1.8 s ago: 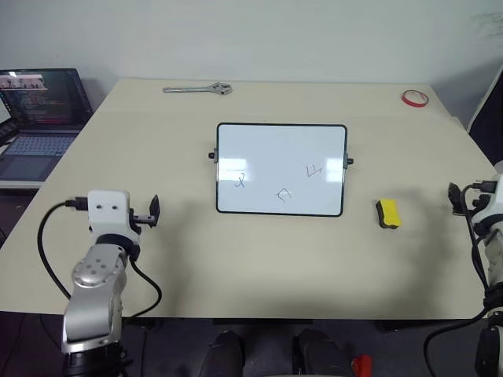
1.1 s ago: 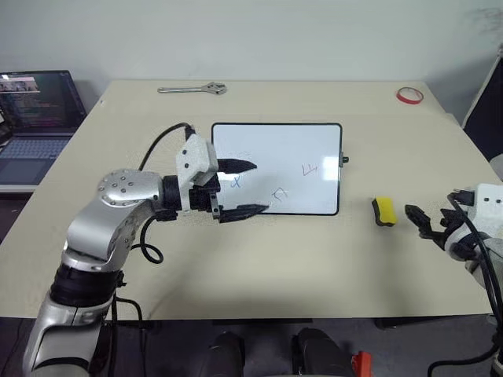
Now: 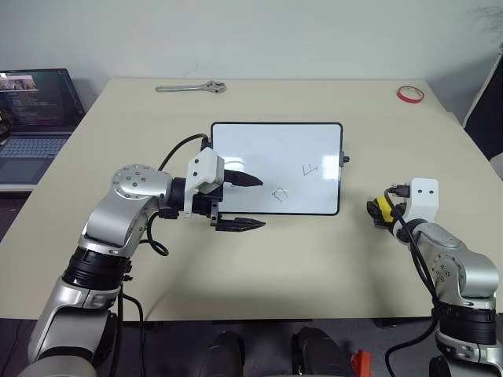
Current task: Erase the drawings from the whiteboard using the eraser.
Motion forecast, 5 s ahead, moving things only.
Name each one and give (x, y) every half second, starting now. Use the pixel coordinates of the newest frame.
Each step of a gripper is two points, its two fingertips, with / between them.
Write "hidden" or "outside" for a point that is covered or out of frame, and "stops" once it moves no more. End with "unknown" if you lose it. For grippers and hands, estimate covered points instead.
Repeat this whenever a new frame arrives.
yellow and black eraser: (386, 212) (385, 211) (379, 204) (342, 173) (313, 176) (305, 178) (322, 168) (328, 165) (312, 173) (307, 175) (317, 182)
left gripper: (263, 184)/(266, 224) (261, 179)/(266, 218) (239, 153)/(257, 182) (245, 170)/(260, 200) (243, 180)/(258, 209) (238, 191)/(253, 219) (236, 196)/(251, 224) (236, 197)/(250, 225) (234, 200)/(249, 227) (229, 199)/(244, 226) (215, 197)/(233, 222)
right gripper: (367, 202)/(401, 196) (370, 200)/(394, 196) (364, 197)/(384, 193) (328, 167)/(348, 163) (300, 172)/(318, 166) (293, 177)/(310, 169) (310, 165)/(326, 159) (316, 162)/(333, 156) (300, 172)/(315, 164) (295, 174)/(311, 165) (302, 180)/(319, 172)

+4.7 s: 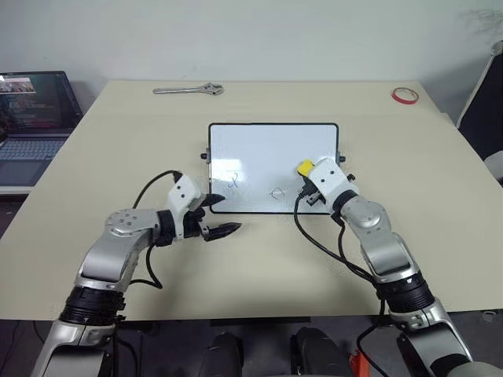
yellow and black eraser: (310, 172) (319, 196) (325, 230) (288, 191) (279, 200) (288, 182) (289, 179) (290, 206) (300, 192) (305, 184) (314, 188)
left gripper: (226, 198)/(242, 225) (213, 198)/(231, 225) (209, 202)/(227, 231) (215, 207)/(232, 238) (215, 209)/(231, 240) (215, 208)/(231, 240) (215, 210)/(231, 240) (215, 210)/(231, 241) (216, 209)/(232, 241) (216, 208)/(233, 239) (198, 194)/(220, 219)
right gripper: (298, 171)/(314, 163) (303, 193)/(320, 185) (305, 225)/(321, 218) (276, 191)/(286, 179) (268, 203)/(277, 190) (276, 185)/(288, 173) (277, 181)/(289, 170) (281, 210)/(285, 197) (289, 195)/(295, 182) (295, 186)/(303, 173) (303, 188)/(315, 177)

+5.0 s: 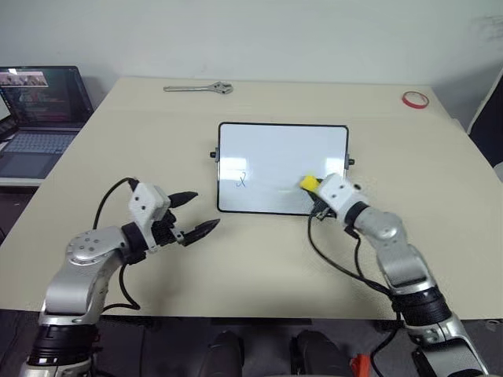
yellow and black eraser: (314, 188) (315, 215) (285, 199) (248, 181) (251, 161) (241, 185) (330, 131) (371, 188) (388, 209) stops
left gripper: (198, 194)/(220, 219) (173, 187)/(199, 208) (169, 192)/(196, 213) (175, 196)/(200, 219) (168, 203)/(192, 227) (167, 207)/(191, 229) (204, 200)/(222, 228) (269, 205)/(275, 240) (317, 194)/(316, 232) (318, 200)/(317, 237) (191, 177)/(220, 188)
right gripper: (303, 188)/(315, 177) (295, 213)/(314, 206) (268, 200)/(281, 191) (238, 186)/(242, 173) (241, 167)/(244, 152) (232, 191)/(235, 177) (313, 126)/(335, 121) (355, 180)/(377, 175) (376, 199)/(397, 196) (371, 202)/(405, 196) (359, 191)/(397, 185)

